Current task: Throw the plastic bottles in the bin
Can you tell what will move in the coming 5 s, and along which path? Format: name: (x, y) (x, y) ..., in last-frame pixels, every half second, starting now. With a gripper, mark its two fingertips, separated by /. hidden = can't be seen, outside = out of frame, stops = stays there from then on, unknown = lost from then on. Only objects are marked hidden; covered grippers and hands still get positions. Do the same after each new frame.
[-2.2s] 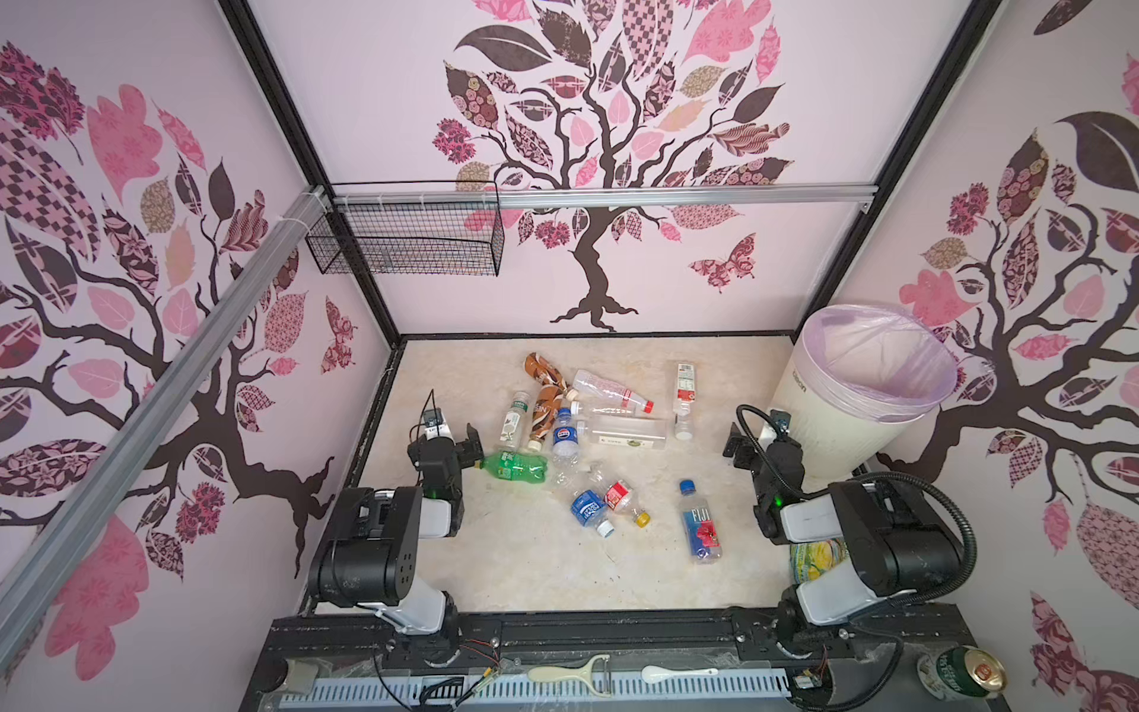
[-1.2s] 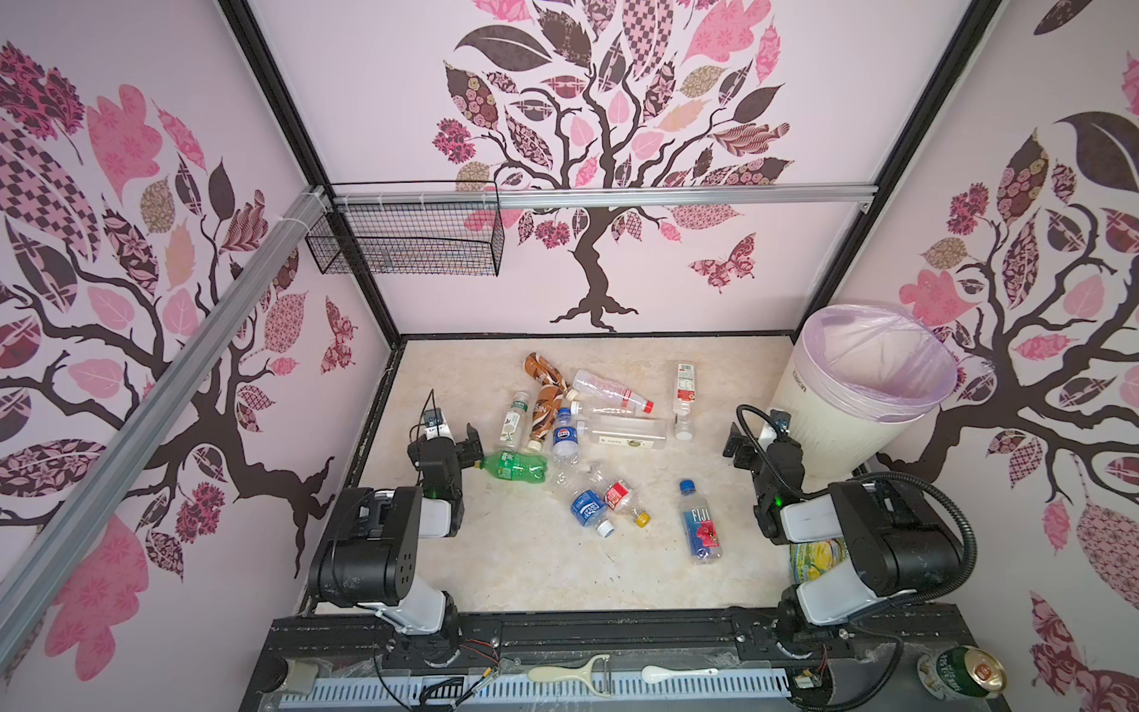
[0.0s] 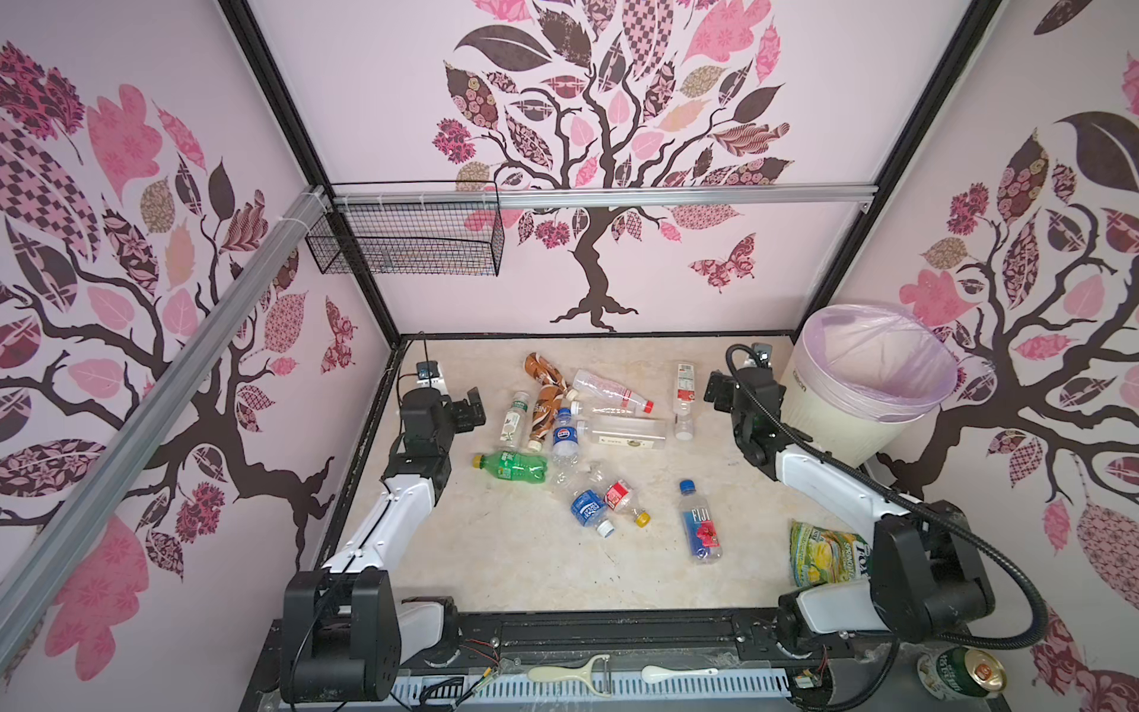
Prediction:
cream bin with lilac liner: (858, 388) (858, 388) (858, 388) (858, 388) (858, 389) (859, 396) (844, 396) (814, 375) (790, 352) (783, 344) (783, 344)
robot's left gripper: (433, 397)/(477, 390) (555, 368)/(601, 384) (590, 321)/(640, 343) (605, 335)/(655, 357) (612, 353)/(655, 384) (590, 360)/(634, 391) (576, 359)/(622, 385) (567, 359)/(615, 382) (562, 366)/(611, 386) (549, 366)/(599, 384) (538, 380)/(588, 396)
robot's right gripper: (717, 373)/(763, 383) (743, 292)/(798, 305) (800, 316)/(857, 332) (784, 339)/(828, 347) (780, 344)/(812, 348) (789, 345)/(806, 347) (779, 347)/(782, 347) (747, 327)/(750, 328) (733, 303)/(736, 304) (713, 289)/(751, 296) (721, 262)/(768, 275)

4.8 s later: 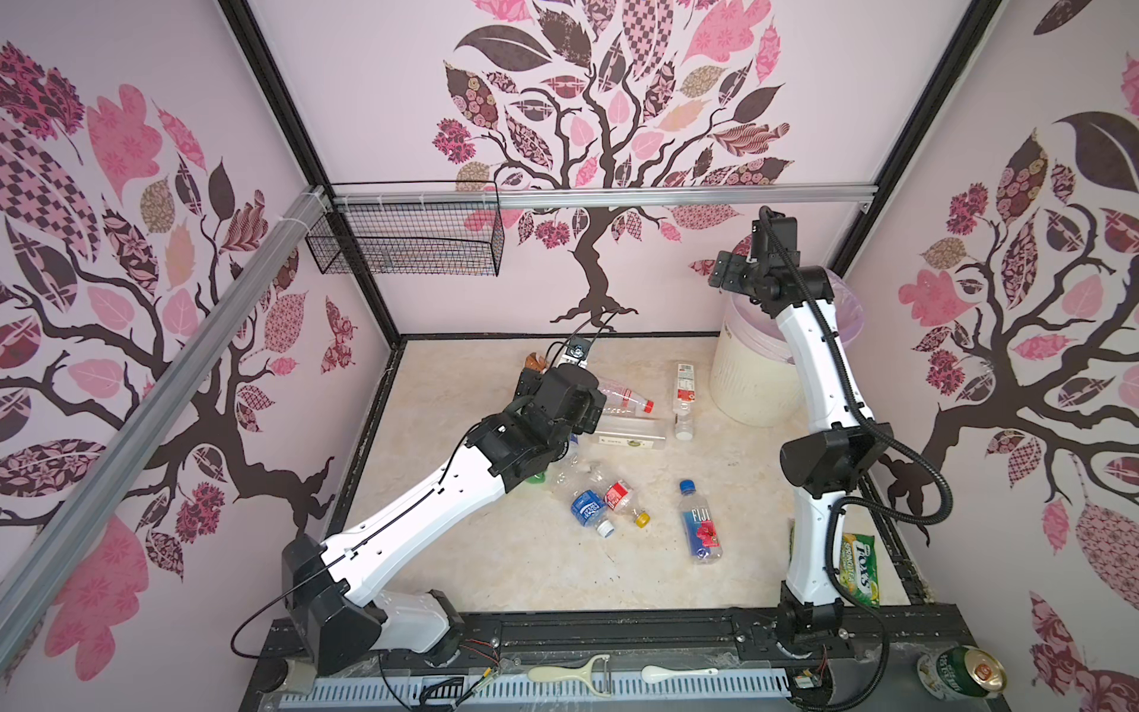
Fiji bottle with blue cap: (699, 523) (699, 523) (699, 523) (699, 523) (698, 517) (690, 493) (701, 361) (795, 224) hidden (788, 301) hidden
robot's left gripper: (541, 374)/(591, 391) (536, 403)/(587, 416) (523, 448)/(572, 454) (538, 468)/(584, 470) (538, 475)/(583, 473) (537, 473)/(583, 470) (566, 387)/(613, 383) (598, 319)/(644, 315) (599, 303)/(645, 301) (597, 331)/(643, 329) (594, 345)/(638, 339)
robot's right gripper: (718, 268)/(763, 278) (677, 304)/(727, 307) (686, 431)/(736, 430) (689, 513)/(736, 513) (675, 517)/(712, 519) (682, 507)/(702, 508) (682, 361)/(704, 363) (782, 216)/(813, 222) (848, 190)/(874, 200) (785, 239)/(833, 260) (781, 238)/(831, 258)

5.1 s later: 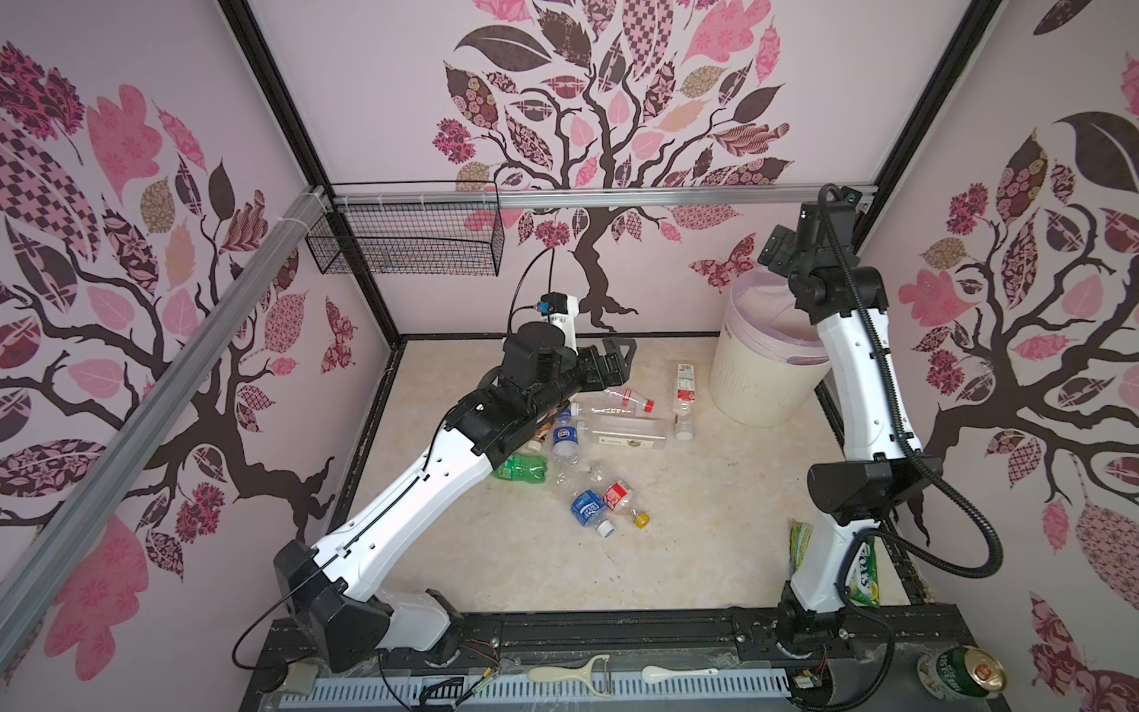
green soda bottle: (513, 466) (513, 466) (513, 466) (513, 466) (510, 469) (505, 477) (500, 482) (502, 477) (514, 442) (538, 399) (544, 396)
robot's left gripper: (590, 350)/(635, 344) (546, 425)/(591, 411) (483, 474)/(519, 440) (483, 492)/(506, 453) (495, 488)/(513, 454) (496, 490)/(513, 463) (493, 493)/(508, 471) (494, 491)/(509, 472) (507, 450)/(518, 428) (539, 413)/(548, 390) (551, 416)/(558, 391)
robot's right gripper: (779, 240)/(829, 260) (685, 306)/(739, 311) (608, 427)/(656, 416) (596, 442)/(643, 430) (594, 443)/(640, 429) (592, 447)/(637, 433) (592, 448)/(638, 436) (594, 456)/(640, 447) (565, 447)/(608, 445) (552, 417)/(593, 418) (554, 408)/(589, 410)

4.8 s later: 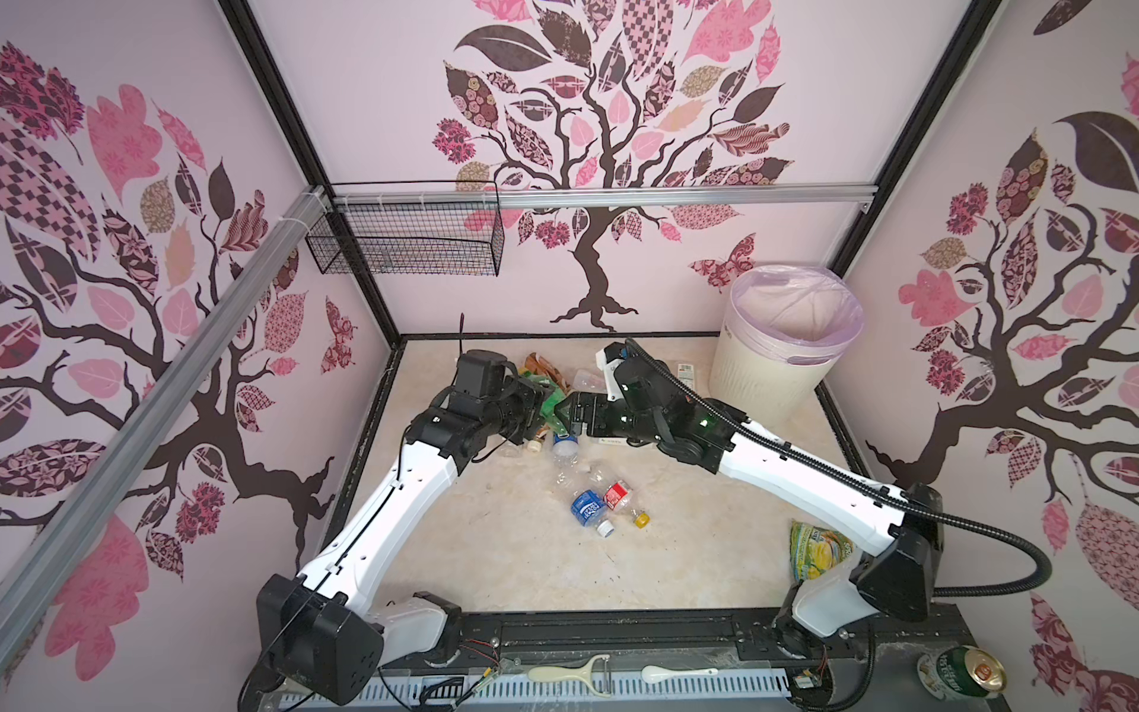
green soda bottle: (543, 397) (545, 393) (549, 394) (593, 367) (697, 297) (801, 227) (863, 185) hidden hidden hidden hidden
robot's left gripper: (546, 414)/(554, 390) (553, 410)/(560, 385) (558, 411)/(565, 386) (558, 417)/(568, 379) (564, 354)/(573, 305) (632, 300)/(653, 256) (642, 310)/(666, 268) (641, 325)/(665, 283) (577, 362)/(601, 322) (476, 412)/(512, 382) (478, 428)/(520, 416)
robot's right gripper: (554, 410)/(592, 412) (555, 407)/(587, 410) (556, 406)/(583, 410) (560, 406)/(584, 410) (638, 342)/(662, 352) (789, 242)/(824, 256) (802, 248)/(841, 267) (791, 240)/(838, 266) (712, 276)/(756, 296) (615, 379)/(655, 386) (606, 399)/(645, 404)

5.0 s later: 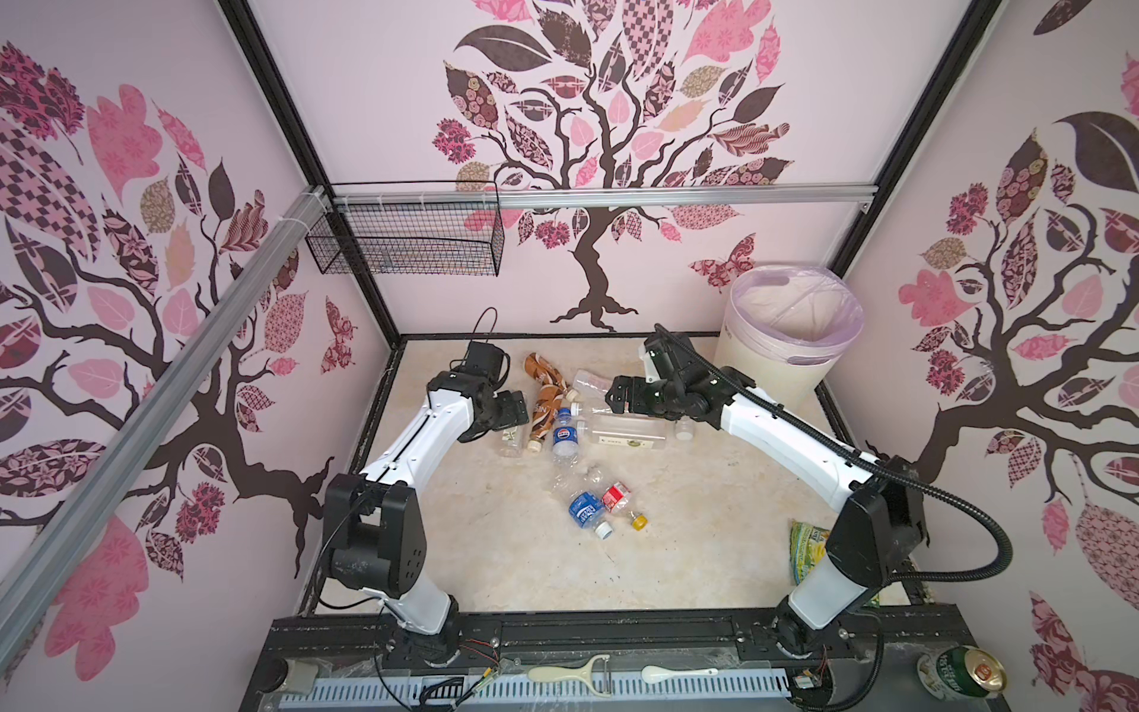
clear bottle with green neck band: (514, 424) (514, 424) (514, 424) (522, 410) (566, 417) (618, 420) (632, 406) stops
robot's left gripper: (478, 428)/(520, 416) (489, 436)/(527, 433) (495, 445)/(523, 443) (501, 436)/(524, 432) (556, 436)/(579, 434) (604, 452)/(628, 454) (619, 436)/(644, 438) stops
robot's right gripper: (606, 399)/(645, 404) (608, 408)/(647, 414) (608, 408)/(648, 414) (612, 398)/(652, 405) (621, 372)/(655, 391) stops

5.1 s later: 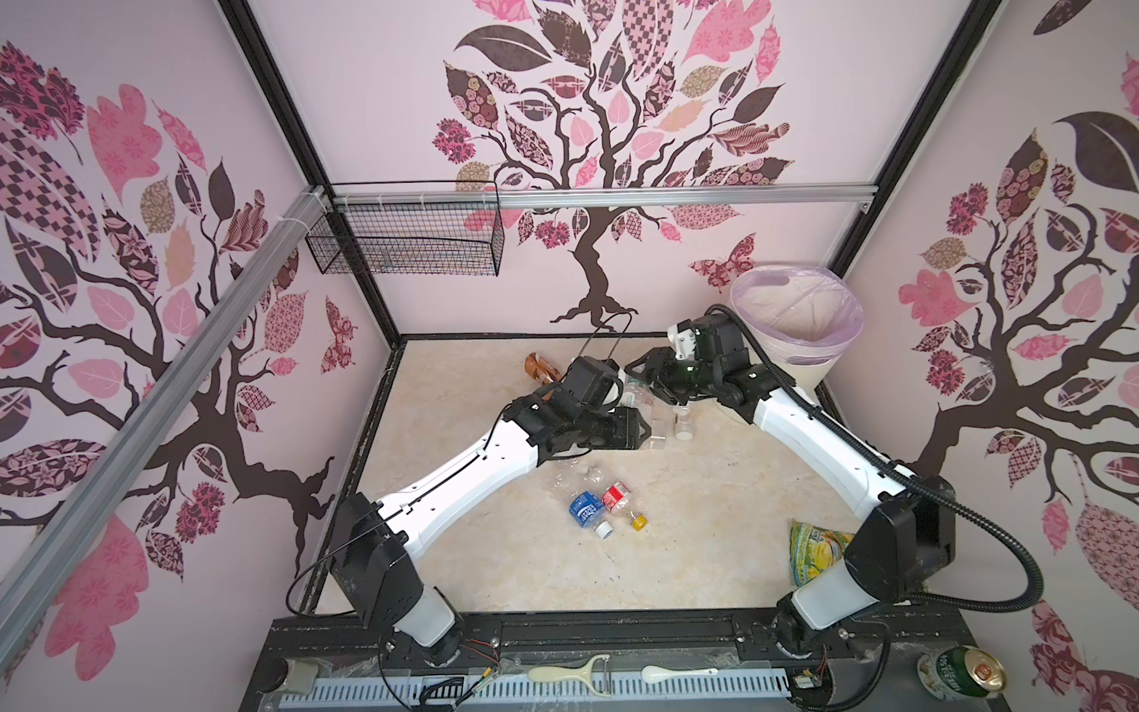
clear bottle with green neck band: (632, 404) (632, 404) (634, 406) (672, 356) (734, 279) (776, 237) hidden hidden hidden hidden hidden
robot's left gripper: (624, 433)/(649, 433) (627, 433)/(651, 433) (627, 435)/(653, 435) (616, 417)/(658, 413) (636, 315)/(676, 301) (657, 277)/(696, 259) (653, 297)/(691, 279) (638, 320)/(677, 301) (578, 374)/(619, 353) (536, 489)/(576, 460) (548, 505)/(585, 477)
robot's right gripper: (626, 369)/(640, 382) (624, 368)/(642, 384) (628, 373)/(640, 384) (658, 339)/(671, 349) (749, 209)/(764, 222) (850, 160)/(872, 175) (787, 243)/(823, 263) (788, 224)/(831, 252) (672, 271)/(716, 288) (646, 361)/(690, 368) (654, 376)/(698, 381)

